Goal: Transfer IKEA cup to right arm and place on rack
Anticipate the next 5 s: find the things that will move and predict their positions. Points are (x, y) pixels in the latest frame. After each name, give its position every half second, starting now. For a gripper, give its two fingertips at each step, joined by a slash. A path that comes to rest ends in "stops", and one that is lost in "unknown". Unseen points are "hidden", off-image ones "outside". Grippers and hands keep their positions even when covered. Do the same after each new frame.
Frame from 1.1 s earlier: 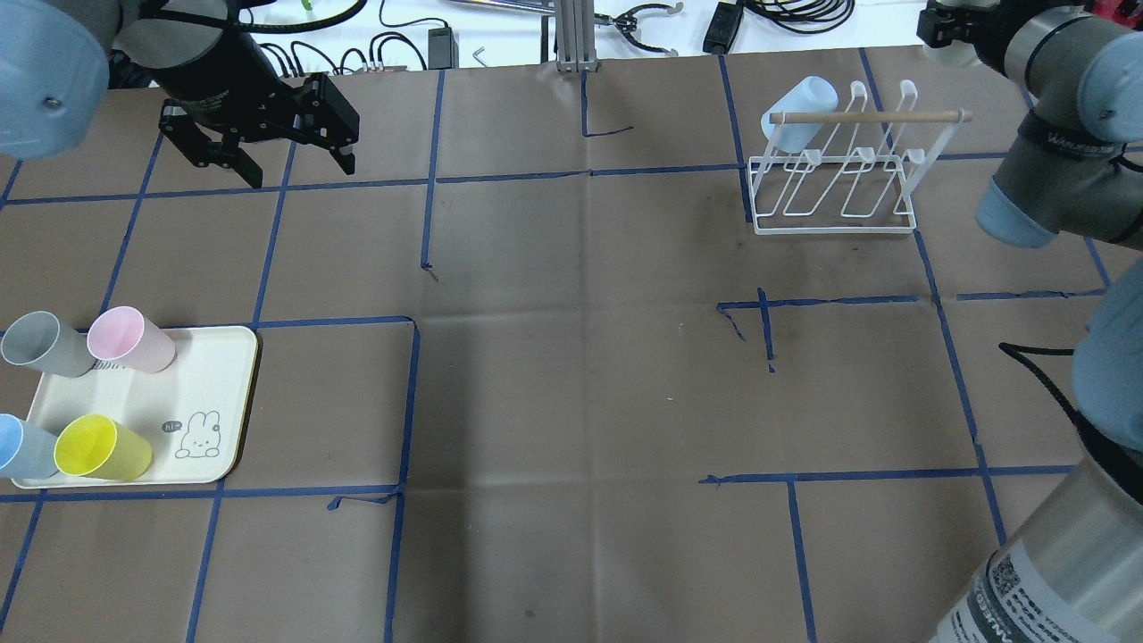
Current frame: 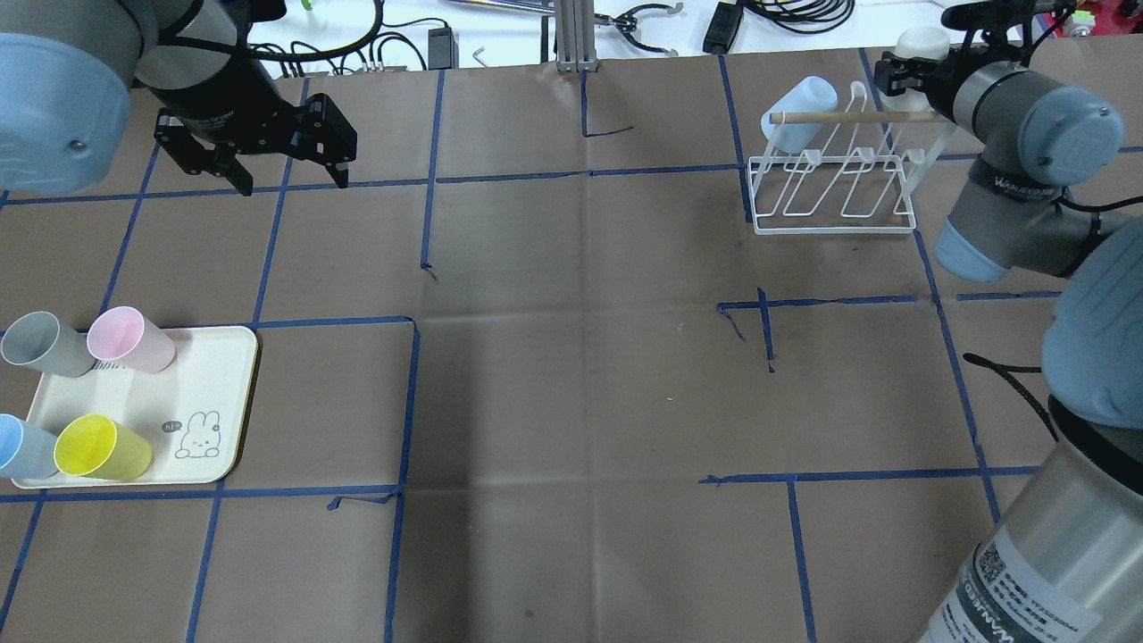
white cup: (918, 68) (900, 95) (891, 113) (891, 113) (891, 113) (891, 113) hidden hidden hidden hidden hidden
robot's right gripper: (887, 56)/(935, 49) (883, 64)/(932, 57) (881, 59)/(948, 49) (889, 51)/(959, 43) (862, 91)/(931, 93) (831, 144)/(908, 145) (768, 172)/(856, 162) (748, 188)/(834, 176) (772, 215)/(863, 200) (774, 229)/(866, 213) (773, 229)/(864, 214)

